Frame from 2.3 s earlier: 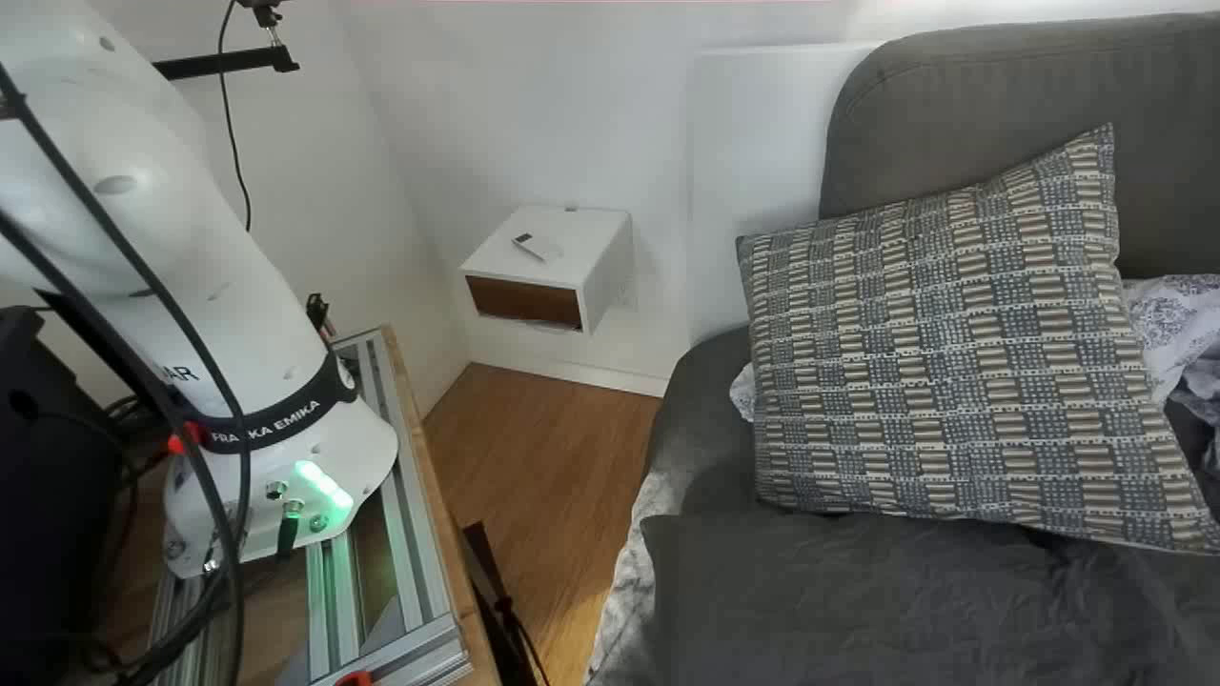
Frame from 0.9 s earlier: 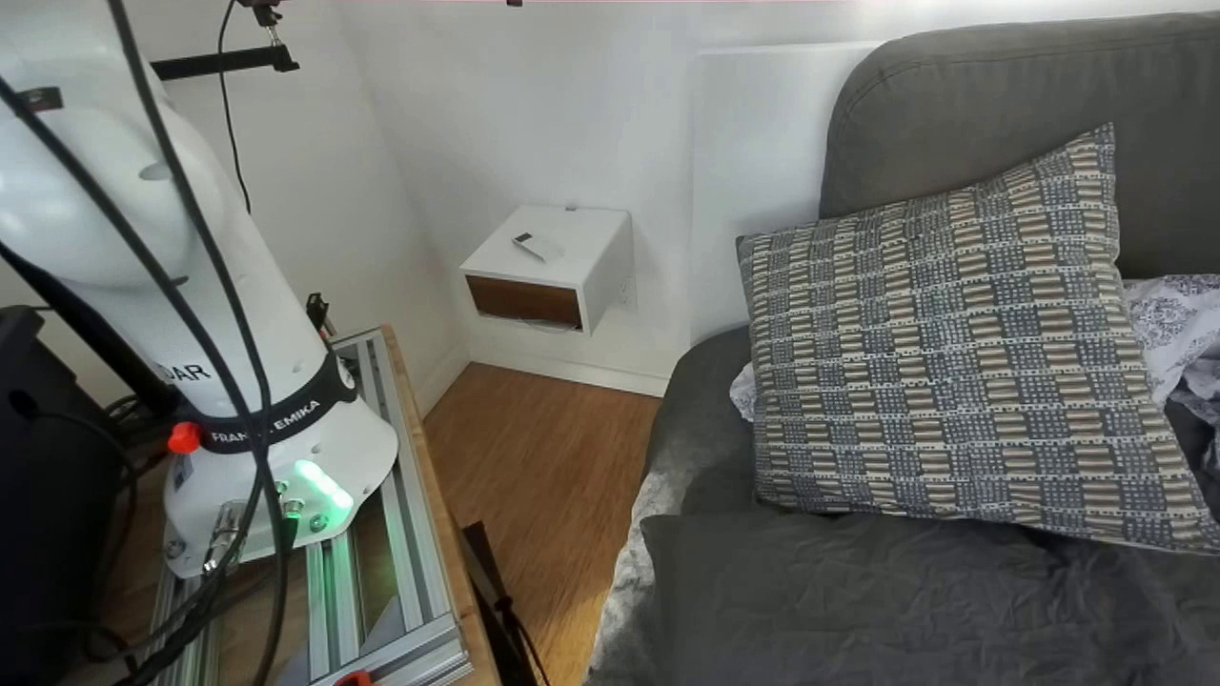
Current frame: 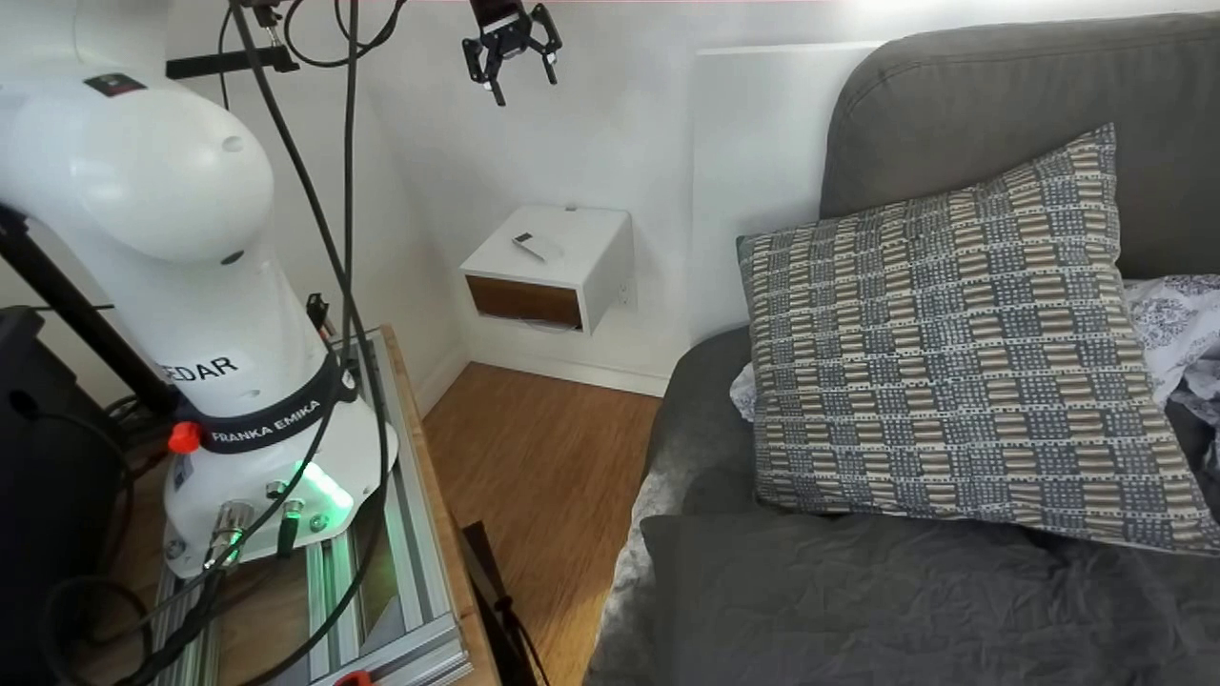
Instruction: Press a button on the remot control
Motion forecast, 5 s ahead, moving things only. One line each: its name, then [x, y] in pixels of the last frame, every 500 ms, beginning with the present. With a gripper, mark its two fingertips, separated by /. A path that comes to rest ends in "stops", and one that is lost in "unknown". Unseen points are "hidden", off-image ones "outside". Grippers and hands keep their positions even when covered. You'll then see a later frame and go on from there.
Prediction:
gripper: [554, 83]/[507, 104] [560, 82]/[513, 104] [568, 122]/[525, 141] [545, 158]/[504, 175] [535, 164]/[495, 181] [539, 169]/[499, 186] [531, 196]/[508, 206] [525, 210]/[523, 212] [531, 218]/[530, 219] [533, 227]/[532, 227] [532, 232]/[530, 232]

